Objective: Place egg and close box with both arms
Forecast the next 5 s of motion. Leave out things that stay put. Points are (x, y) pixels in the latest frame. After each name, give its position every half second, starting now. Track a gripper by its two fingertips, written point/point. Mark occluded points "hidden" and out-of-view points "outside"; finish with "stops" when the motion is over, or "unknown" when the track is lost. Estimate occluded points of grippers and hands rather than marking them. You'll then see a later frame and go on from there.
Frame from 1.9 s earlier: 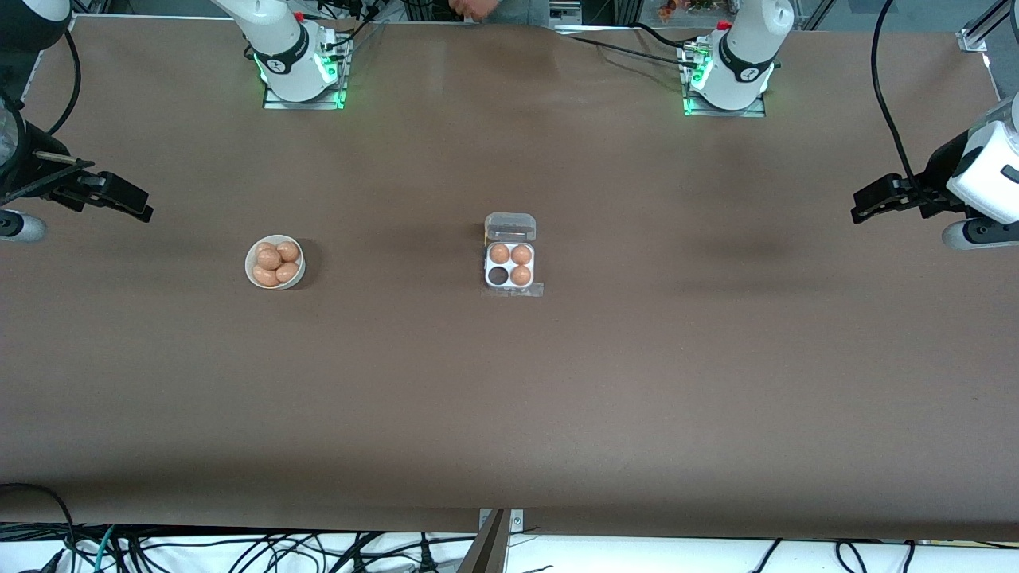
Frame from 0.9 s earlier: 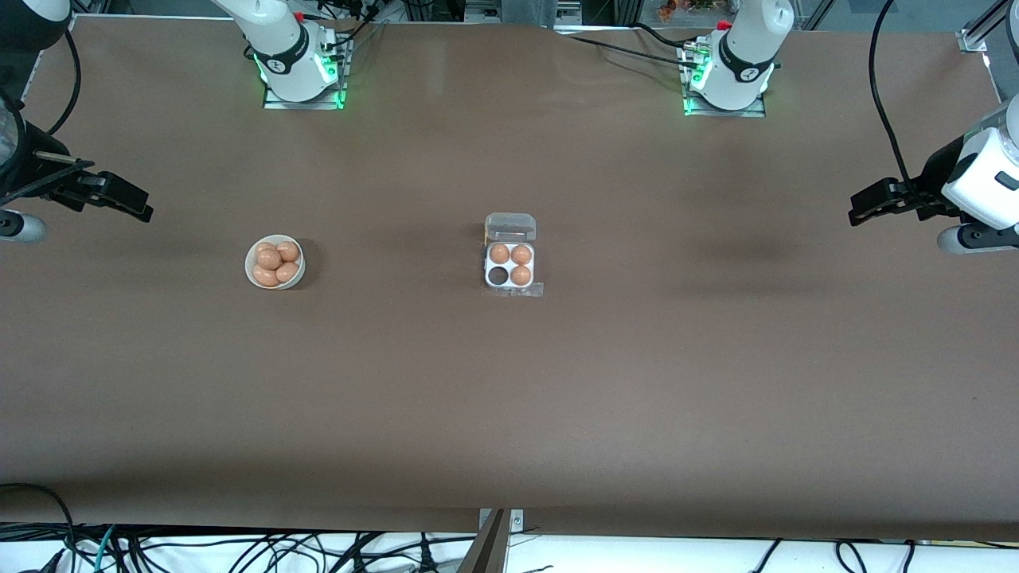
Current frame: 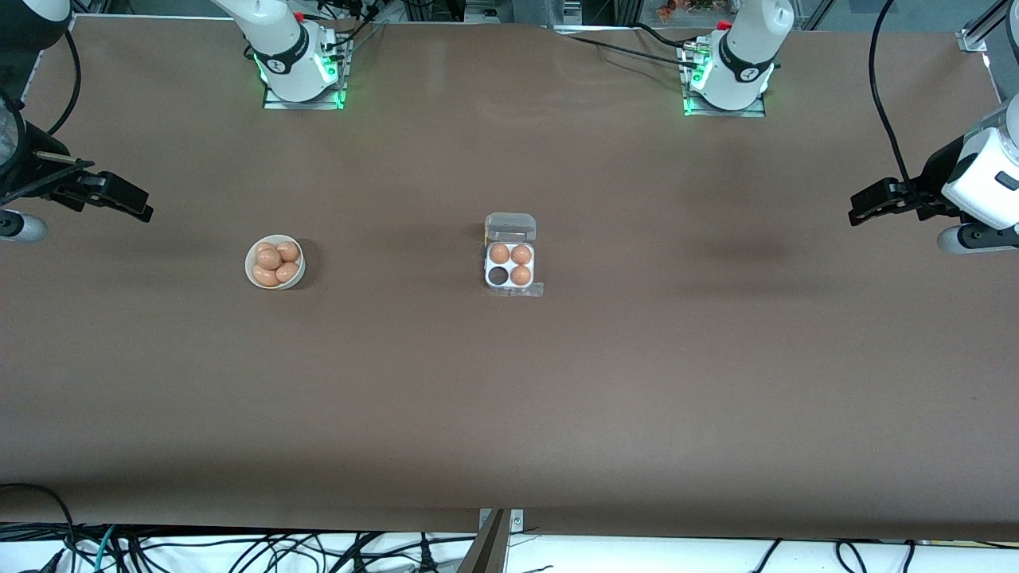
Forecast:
brown egg: (267, 256) (267, 256) (267, 256) (267, 256) (267, 256) (267, 256) (267, 256) (268, 257) (269, 259) (269, 259) (291, 262)
robot's right gripper: (86, 206)/(146, 216) (86, 206)/(146, 216) (86, 206)/(146, 216) (105, 215)/(164, 224) (175, 262)/(225, 270) (236, 266)/(278, 270) (248, 258)/(290, 262) (252, 255)/(293, 258) (254, 257)/(292, 259) (264, 259)/(285, 260) (260, 262)/(281, 263)

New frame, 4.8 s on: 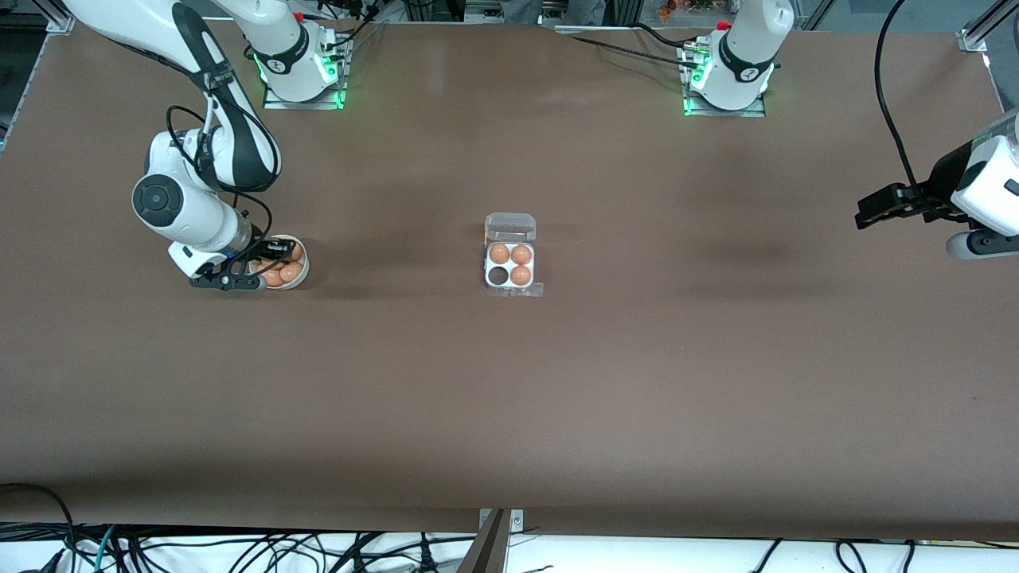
brown egg: (269, 259) (316, 264) (365, 270) (449, 276) (498, 275) stops
clear plastic egg box lid: (509, 226) (509, 226) (509, 226) (509, 226) (509, 226) (509, 226) (509, 226) (509, 226) (509, 228) (509, 237) (509, 252)
robot's left gripper: (861, 222)/(922, 215) (860, 222)/(922, 216) (859, 223)/(920, 216) (859, 223)/(921, 216) (851, 224)/(913, 218) (788, 217)/(847, 219) (709, 214)/(760, 219) (595, 199)/(639, 197) (544, 189)/(562, 185) (530, 187)/(540, 185) (517, 195)/(527, 193)
robot's right gripper: (264, 259)/(284, 260) (257, 262)/(278, 263) (359, 266)/(381, 271) (460, 273)/(480, 281) (488, 267)/(508, 275) (494, 265)/(515, 274) (480, 267)/(518, 284) (411, 311)/(451, 327) (305, 319)/(353, 332) (127, 263)/(182, 277) (66, 189)/(125, 202)

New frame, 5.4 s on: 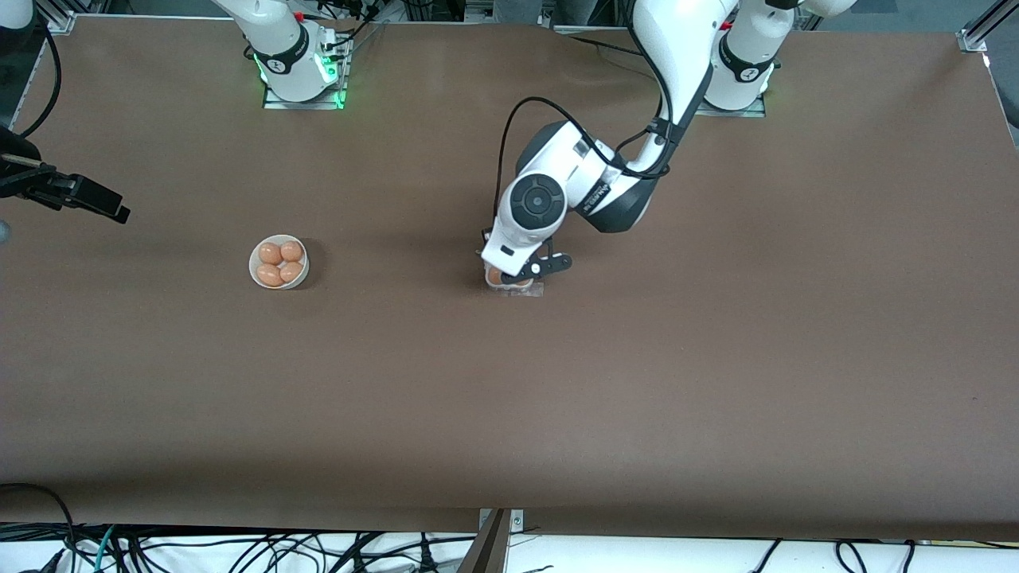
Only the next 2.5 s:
robot's left gripper: (508, 233)/(519, 231) (540, 270)/(574, 259) (632, 307)/(683, 291) (761, 310)/(819, 303) (844, 252)/(909, 250) (869, 207)/(931, 203)

